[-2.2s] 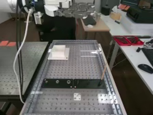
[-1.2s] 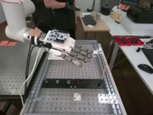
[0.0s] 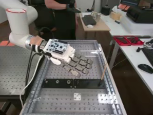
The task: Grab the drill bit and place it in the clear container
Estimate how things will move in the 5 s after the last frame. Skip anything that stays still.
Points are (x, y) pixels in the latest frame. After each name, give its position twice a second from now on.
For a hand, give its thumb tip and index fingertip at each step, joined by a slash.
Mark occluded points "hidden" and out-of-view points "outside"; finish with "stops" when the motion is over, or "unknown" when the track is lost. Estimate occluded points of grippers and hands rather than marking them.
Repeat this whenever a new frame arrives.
robot hand: (79, 62)/(92, 62) (81, 59)/(94, 59) (82, 62)/(95, 62) (82, 67)/(95, 67) (85, 53)/(98, 52) (92, 48)/(108, 46) (97, 58)/(113, 58) (90, 67)/(104, 67) (89, 73)/(99, 74) (90, 77)/(96, 79) (90, 79)/(94, 80)
human hand (black glove) on the left: (77, 10)/(81, 12) (77, 9)/(81, 11) (78, 11)/(82, 13) (78, 10)/(82, 12) (79, 3)/(83, 4) (82, 2)/(86, 4) (82, 6)/(86, 8) (80, 11)/(85, 13) (81, 15)/(84, 17) (82, 18)/(85, 19) (83, 19)/(86, 21)

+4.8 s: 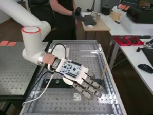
robot's hand: (86, 79) (87, 80) (87, 82) (88, 83) (88, 82) (88, 82) (89, 82) stops

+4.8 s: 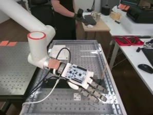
robot hand: (91, 81)/(96, 81) (92, 79)/(96, 79) (92, 77)/(96, 76) (92, 75)/(96, 75) (92, 77)/(96, 77) (90, 79)/(95, 79) (90, 80)/(94, 80) stops
human hand (black glove) on the left: (84, 21)/(87, 22) (85, 20)/(87, 21) (85, 18)/(88, 20) (85, 18)/(88, 19) (84, 19)/(87, 20) (84, 20)/(86, 21) stops

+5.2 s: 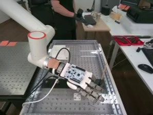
robot hand: (90, 81)/(95, 81) (91, 81)/(95, 82) (91, 82)/(95, 82) (91, 82)/(94, 82) (91, 82)/(93, 82) (90, 81)/(93, 81) (90, 78)/(95, 78) (90, 75)/(98, 74) (90, 73)/(97, 72) (90, 77)/(97, 78) (89, 81)/(94, 82)
human hand (black glove) on the left: (84, 21)/(87, 22) (84, 21)/(87, 22) (84, 21)/(87, 23) (84, 22)/(87, 23) (84, 21)/(87, 22) (84, 20)/(86, 21) (83, 18)/(86, 19) (83, 16)/(86, 17) (83, 17)/(86, 19) (83, 19)/(86, 21) (83, 21)/(86, 22)

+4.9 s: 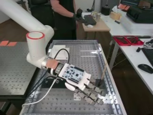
robot hand: (89, 82)/(94, 82) (89, 80)/(94, 81) (90, 81)/(94, 81) (90, 81)/(95, 81) (91, 80)/(95, 80) (92, 77)/(96, 77) (93, 75)/(96, 74) (93, 56)/(97, 53) (90, 38)/(93, 35) (90, 37)/(93, 34) (90, 42)/(93, 41)
human hand (black glove) on the left: (83, 21)/(86, 22) (84, 21)/(86, 22) (84, 21)/(87, 22) (84, 21)/(87, 22) (84, 20)/(87, 21) (84, 18)/(87, 19) (84, 15)/(87, 16) (84, 8)/(87, 9) (83, 4)/(86, 5) (83, 7)/(86, 8) (82, 11)/(85, 12)

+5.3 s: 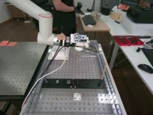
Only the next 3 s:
robot hand: (91, 49)/(94, 48) (89, 49)/(94, 46) (87, 46)/(95, 43) (86, 38)/(95, 35) (85, 33)/(95, 30) (85, 32)/(95, 29) (86, 32)/(96, 29)
human hand (black glove) on the left: (82, 13)/(84, 14) (81, 12)/(84, 13) (80, 9)/(84, 11) (79, 4)/(83, 6) (79, 2)/(83, 4) stops
human hand (bare) on the right: (78, 25)/(77, 28) (78, 25)/(77, 28) (80, 23)/(80, 25) (84, 20)/(88, 20) (85, 22)/(89, 20) stops

